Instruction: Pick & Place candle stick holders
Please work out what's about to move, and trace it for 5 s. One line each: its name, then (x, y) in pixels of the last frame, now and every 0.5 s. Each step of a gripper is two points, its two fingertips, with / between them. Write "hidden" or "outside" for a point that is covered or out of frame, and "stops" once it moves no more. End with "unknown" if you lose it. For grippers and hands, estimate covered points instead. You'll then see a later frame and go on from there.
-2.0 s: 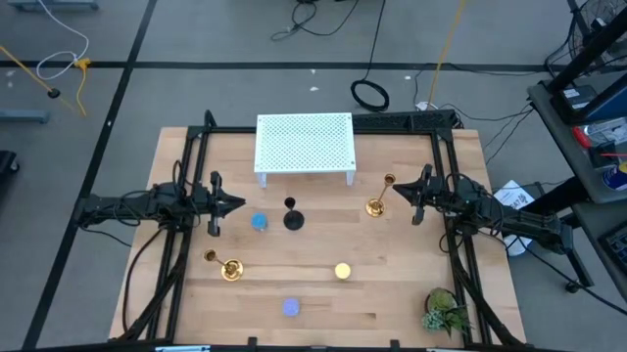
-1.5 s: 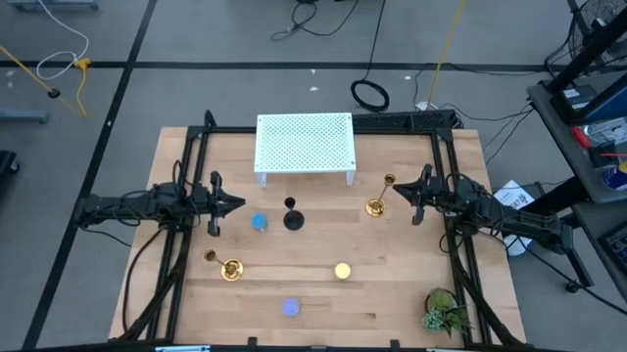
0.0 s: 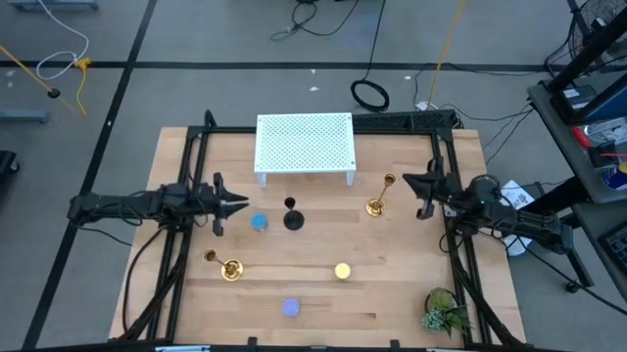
gold candlestick holder: (380, 196) (380, 196) (380, 196) (380, 196) (380, 196) (380, 194) (379, 198) (359, 177) (339, 119) (338, 107) (338, 103)
robot's right gripper: (401, 178)/(401, 178) (394, 188)/(396, 181) (391, 199)/(392, 186) (387, 197)/(388, 184) (381, 194)/(384, 182) (380, 189)/(381, 188) (380, 188)/(380, 187) (358, 164)/(358, 163) (337, 107)/(337, 106) (335, 90)/(336, 89) (336, 89)/(337, 88)

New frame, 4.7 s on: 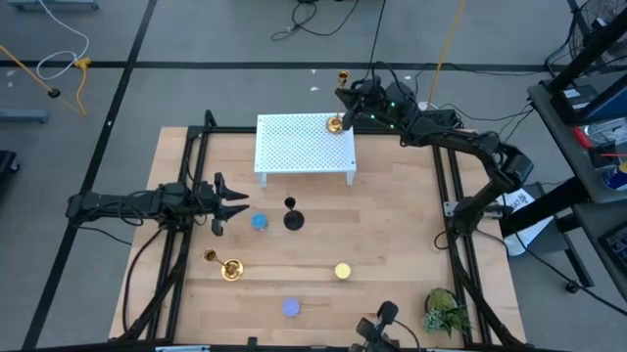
black candlestick holder: (293, 214) (293, 214) (293, 214) (293, 214) (293, 214) (293, 214) (293, 214) (293, 213) (293, 220) (298, 210) (303, 169)
robot's right gripper: (336, 89)/(337, 88) (336, 90)/(337, 88) (334, 97)/(339, 91) (339, 107)/(345, 98) (338, 160)/(341, 149) (323, 214)/(323, 202) (296, 215)/(299, 205) (286, 216)/(289, 207) (287, 222)/(287, 221) (295, 212)/(295, 211) (299, 149)/(299, 148)

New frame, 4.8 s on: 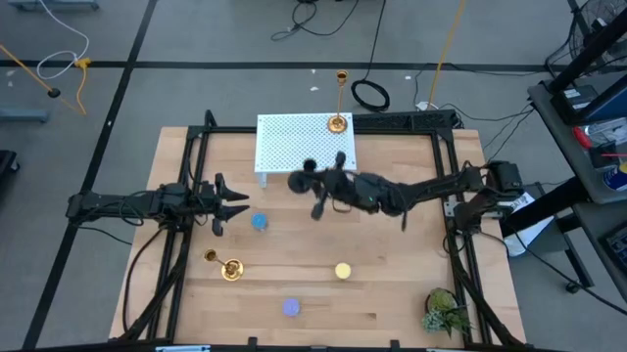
black candlestick holder: (303, 177) (304, 156) (305, 136) (305, 122) (303, 120) stops
robot's left gripper: (249, 198)/(249, 207) (249, 197)/(249, 206) (249, 197)/(249, 206) (249, 197)/(249, 206) (248, 196)/(248, 205) (249, 196)/(249, 206) (249, 197)/(249, 206) (249, 197)/(249, 206) (249, 203)/(248, 212) (247, 195)/(248, 205) (239, 220)/(235, 229)
robot's right gripper: (299, 171)/(299, 170) (300, 134)/(300, 133) (303, 122)/(304, 122) (296, 118)/(297, 117) (295, 121)/(296, 120) (299, 115)/(300, 115) (301, 114)/(303, 112) (297, 121)/(303, 115) (297, 125)/(304, 118) (304, 135)/(311, 127) (297, 155)/(303, 146)

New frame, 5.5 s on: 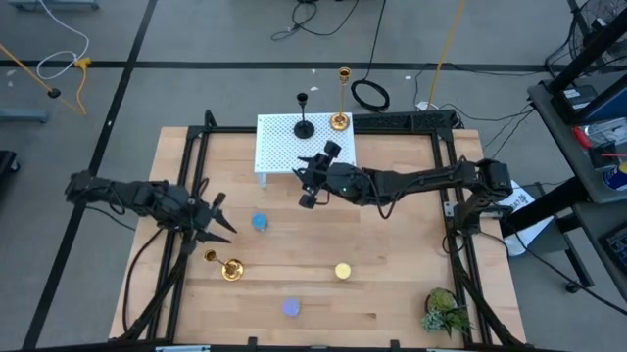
gold candlestick holder: (223, 265) (223, 265) (223, 265) (223, 265) (224, 265) (238, 257) (248, 241) (254, 214) (258, 190) (262, 166) (266, 134)
robot's left gripper: (236, 234)/(231, 243) (225, 251)/(218, 259) (229, 262)/(221, 270) (232, 264)/(224, 272) (228, 266)/(225, 269) (239, 260)/(238, 261) (255, 246)/(255, 247) (261, 206)/(261, 207) (262, 183)/(262, 184) (270, 168)/(271, 168) (275, 131)/(275, 132)
robot's right gripper: (294, 167)/(299, 157) (293, 170)/(298, 160) (293, 170)/(298, 160) (293, 170)/(298, 160) (293, 170)/(298, 160) (293, 170)/(298, 160) (296, 184)/(300, 174) (327, 187)/(332, 177) (332, 210)/(333, 200) stops

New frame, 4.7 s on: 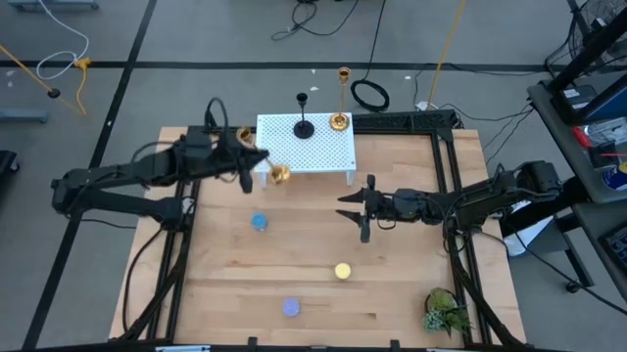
gold candlestick holder: (264, 156) (268, 119) (268, 107) stops
robot's left gripper: (269, 149)/(269, 150) (272, 114)/(272, 115) (270, 102)/(270, 103) (269, 102)/(270, 104) (269, 102)/(271, 106) (260, 106)/(267, 116) (240, 149)/(244, 160) (245, 190)/(247, 200) (250, 212)/(251, 220) (246, 219)/(246, 227) (246, 218)/(247, 229)

